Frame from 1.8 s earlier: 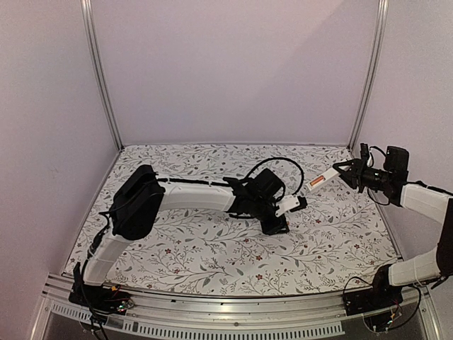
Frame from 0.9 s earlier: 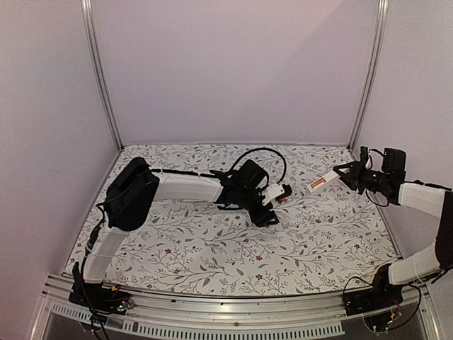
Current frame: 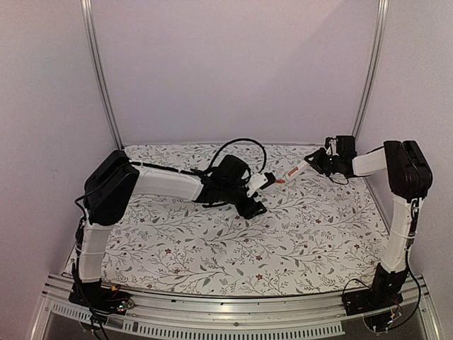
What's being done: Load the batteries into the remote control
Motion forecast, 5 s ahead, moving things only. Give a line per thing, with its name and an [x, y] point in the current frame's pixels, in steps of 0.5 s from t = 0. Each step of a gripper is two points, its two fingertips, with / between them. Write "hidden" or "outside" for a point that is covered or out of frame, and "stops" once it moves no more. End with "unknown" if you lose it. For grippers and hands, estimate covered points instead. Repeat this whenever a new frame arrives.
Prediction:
white remote control: [298, 169] [288, 160] [295, 167] [302, 174] [307, 183] [312, 192] [320, 196] [321, 199] [316, 201] [307, 199] [290, 207]
orange battery: [280, 181] [278, 173] hidden hidden [293, 206] [297, 214] [298, 217] [295, 221] [249, 234] [237, 238] [234, 233]
robot's left gripper: [256, 196]/[265, 211] [251, 195]/[260, 210] [253, 190]/[261, 205] [276, 197]/[284, 213] [280, 209]/[288, 226] [288, 212]/[294, 224] [295, 215]/[297, 220] [295, 220]/[295, 221] [245, 235]/[245, 236] [229, 236]/[231, 241] [225, 239]/[226, 240]
robot's right gripper: [306, 158]/[309, 161] [295, 150]/[298, 152] [296, 158]/[299, 160] [306, 166]/[308, 168] [314, 174]/[317, 177] [317, 183]/[320, 186] [329, 186]/[332, 189] [330, 187]/[333, 190] [323, 189]/[326, 193] [312, 188]/[314, 191] [297, 192]/[299, 194]

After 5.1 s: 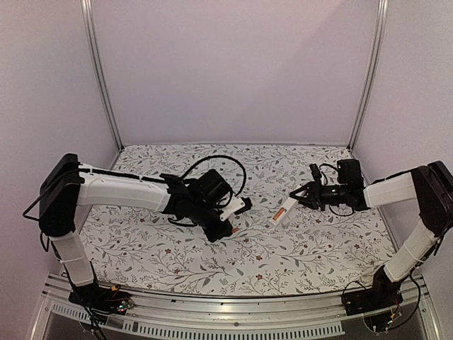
white remote control: [285, 210] [268, 214] [267, 212] [266, 212] [266, 211] [264, 211] [259, 217] [251, 226] [248, 231] stops
orange battery: [233, 232] [248, 217] [258, 217] [259, 217] [259, 216] hidden [251, 222] [243, 233] [240, 240] stops
robot's left gripper: [229, 233]/[230, 235] [245, 220]/[247, 221] [254, 224]/[255, 225] [254, 222]/[256, 223] [253, 220]/[258, 224] [246, 209]/[257, 217] [235, 214]/[240, 228] [242, 232]/[241, 243] [243, 240]/[241, 248] [242, 242]/[240, 250] [242, 244]/[241, 249]
robot's right gripper: [291, 195]/[293, 198] [273, 201]/[274, 204] [271, 201]/[272, 204] [270, 200]/[271, 203] [269, 199]/[270, 203] [269, 199]/[270, 203] [266, 202]/[267, 206] [253, 211]/[254, 215] [251, 214]/[251, 217] stops

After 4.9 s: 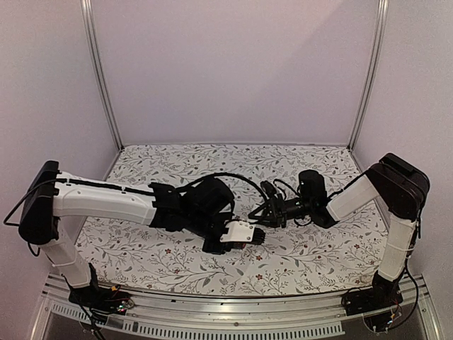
white remote control: [248, 233] [249, 231] [251, 225] [257, 212] [263, 210] [263, 209] [264, 205] [265, 205] [264, 207] [251, 231] [243, 244]
orange battery: [241, 242] [241, 241] [244, 233] [250, 221] [255, 220] [255, 220] [255, 217] hidden hidden hidden hidden
robot's left gripper: [242, 244]/[241, 249] [243, 244]/[242, 247] [242, 234]/[242, 243] [227, 182]/[243, 205] [246, 205]/[257, 217] [246, 207]/[257, 217] [239, 200]/[256, 215] [255, 200]/[270, 214] [259, 206]/[265, 211] [247, 227]/[250, 234] [236, 244]/[237, 252]
robot's right gripper: [249, 217]/[250, 220] [250, 217]/[251, 220] [251, 216]/[252, 219] [262, 198]/[263, 200] [266, 197]/[267, 198] [265, 197]/[267, 198] [266, 194]/[268, 196] [267, 193]/[269, 195] [267, 193]/[270, 196] [284, 186]/[291, 197] [297, 187]/[309, 194]

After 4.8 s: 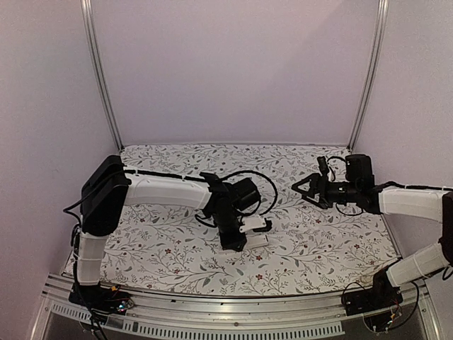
white battery cover: hidden hidden [203, 198] [203, 198] [203, 199] [203, 202] [204, 205] [206, 206] [207, 206] [209, 206] [210, 205]
robot's left gripper: [238, 242]/[240, 249] [234, 242]/[235, 256] [202, 172]/[220, 185] [168, 191]/[181, 188] [177, 198]/[186, 196] [184, 196]/[187, 195] [185, 196]/[187, 196] [179, 200]/[186, 200] [185, 202]/[189, 202] [187, 202]/[191, 203] [189, 203]/[192, 203]
robot's right gripper: [293, 187]/[303, 197] [302, 178]/[318, 186] [293, 159]/[305, 167] [250, 172]/[259, 179] [236, 180]/[242, 185] [233, 189]/[238, 194] [228, 193]/[232, 197] [232, 201]/[237, 205] [231, 206]/[236, 210] [226, 207]/[230, 211] [227, 208]/[228, 210]

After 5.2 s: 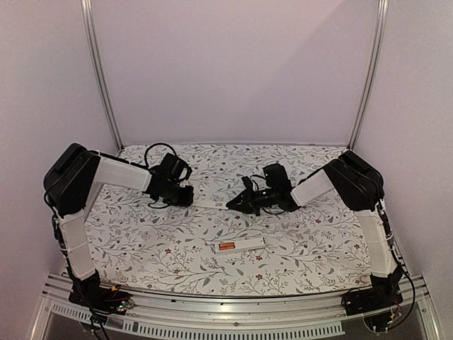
white remote control: [240, 245] [240, 245] [240, 245] [240, 245] [240, 245] [240, 245] [240, 245] [240, 245] [241, 241] [249, 218] [250, 218]
orange battery: [226, 244] [226, 244] [226, 244] [226, 244] [226, 244] [226, 244] [226, 244] [226, 244] [228, 238] [238, 214] [239, 214]
white battery cover: [211, 204] [215, 193] [216, 188] [216, 193] [215, 192] [207, 185] [199, 179] [190, 173] [188, 174] [190, 181] [192, 185]
robot's left gripper: [189, 202]/[193, 202] [179, 190]/[192, 189] [184, 187]/[190, 186] [191, 189]/[193, 188] [193, 191]/[193, 191] [181, 182]/[181, 182] [166, 174]/[166, 173] [165, 173]/[165, 173] [166, 175]/[166, 175] [169, 182]/[169, 182] [170, 185]/[170, 185]
robot's right gripper: [227, 206]/[228, 206] [238, 191]/[238, 192] [245, 189]/[245, 189] [243, 193]/[243, 193] [243, 193]/[243, 193] [250, 207]/[257, 205] [245, 249]/[251, 233] [246, 251]/[248, 236] [247, 247]/[248, 240] [256, 224]/[257, 217] [256, 228]/[258, 215]

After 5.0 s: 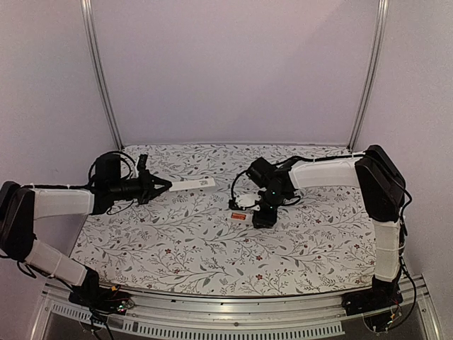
white battery cover: [192, 185] [195, 186] [214, 196] [234, 205] [240, 210] [243, 211] [245, 214] stops
robot's left gripper: [170, 185]/[170, 185] [173, 183]/[174, 183] [194, 193]/[195, 193] [213, 201]/[213, 201] [220, 207]/[220, 207] [222, 209]/[222, 209] [224, 213]/[224, 213] [224, 212]/[224, 212] [226, 211]/[226, 210] [226, 212]/[226, 212] [225, 214]/[226, 211]
robot's right gripper: [257, 227]/[258, 215] [265, 222]/[268, 209] [264, 198]/[273, 182] [272, 199]/[292, 187] [276, 195]/[292, 195] [275, 201]/[287, 203] [262, 206]/[272, 200] [253, 214]/[260, 202] [254, 222]/[259, 209] [255, 223]/[258, 212] [257, 224]/[259, 216]

